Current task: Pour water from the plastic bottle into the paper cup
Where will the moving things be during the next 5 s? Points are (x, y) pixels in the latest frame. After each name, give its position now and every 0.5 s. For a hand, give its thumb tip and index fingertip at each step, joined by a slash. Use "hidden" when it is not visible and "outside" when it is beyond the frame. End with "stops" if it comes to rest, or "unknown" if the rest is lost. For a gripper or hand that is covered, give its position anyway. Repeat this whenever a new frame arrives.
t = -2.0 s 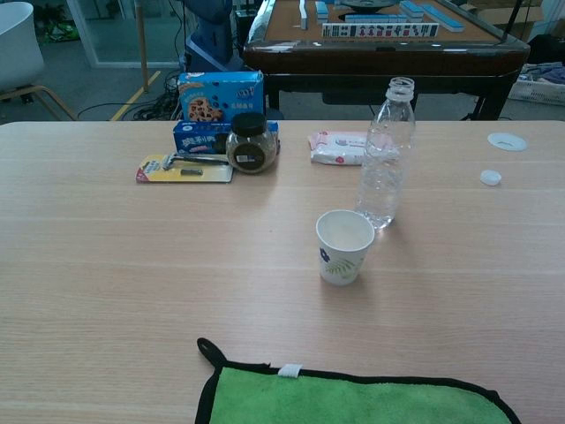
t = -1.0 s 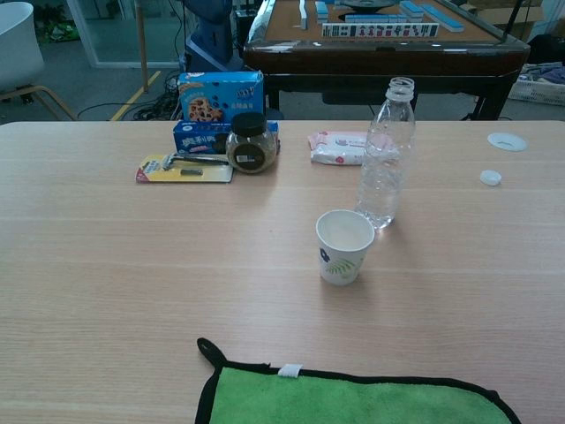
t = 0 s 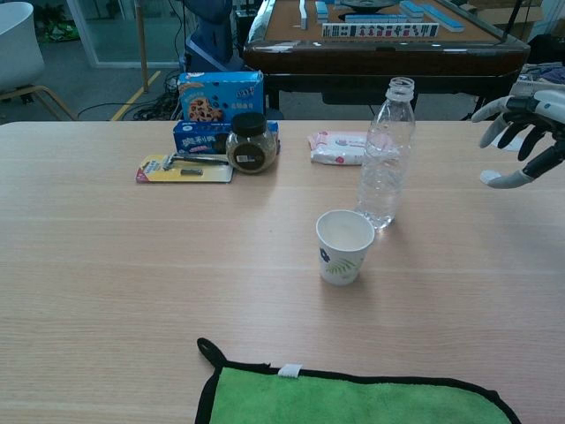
clear plastic bottle: (386, 159) (386, 159) (386, 159) (382, 160) (377, 161) (376, 164) (377, 159) (384, 153) (384, 158) (391, 158) (396, 164)
five-fingered robot hand: (489, 184)/(473, 119) (437, 190)/(422, 129) (405, 194)/(390, 135) (383, 198)/(372, 145) (372, 203)/(365, 155) (367, 207)/(364, 159) (366, 201)/(365, 152) (377, 195)/(367, 147) (392, 194)/(370, 148) (406, 187)/(371, 143) (418, 187)/(373, 148)

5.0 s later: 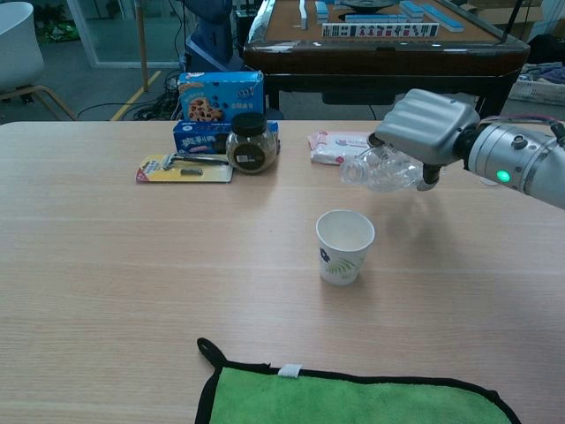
clear plastic bottle: (396, 164) (398, 167) (396, 169) (391, 167) (393, 161) (397, 162) (404, 169) (410, 168) (419, 156) (423, 167) (423, 171)
five-fingered robot hand: (418, 187)/(373, 148) (423, 185)/(375, 150) (424, 181)/(370, 152) (421, 171)/(365, 151) (424, 163)/(368, 145) (428, 166)/(373, 145) (428, 187)/(383, 153) (419, 204)/(395, 158) (413, 201)/(404, 154) (412, 211)/(409, 162) (415, 219)/(412, 164)

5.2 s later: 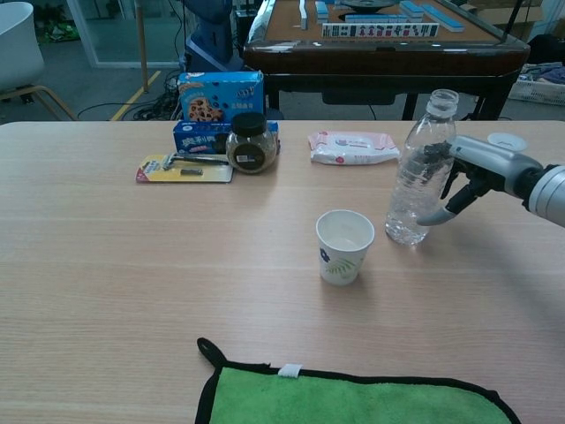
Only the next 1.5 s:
five-fingered robot hand: (418, 222)/(413, 163) (437, 216)/(413, 154) (522, 204)/(489, 139) outside

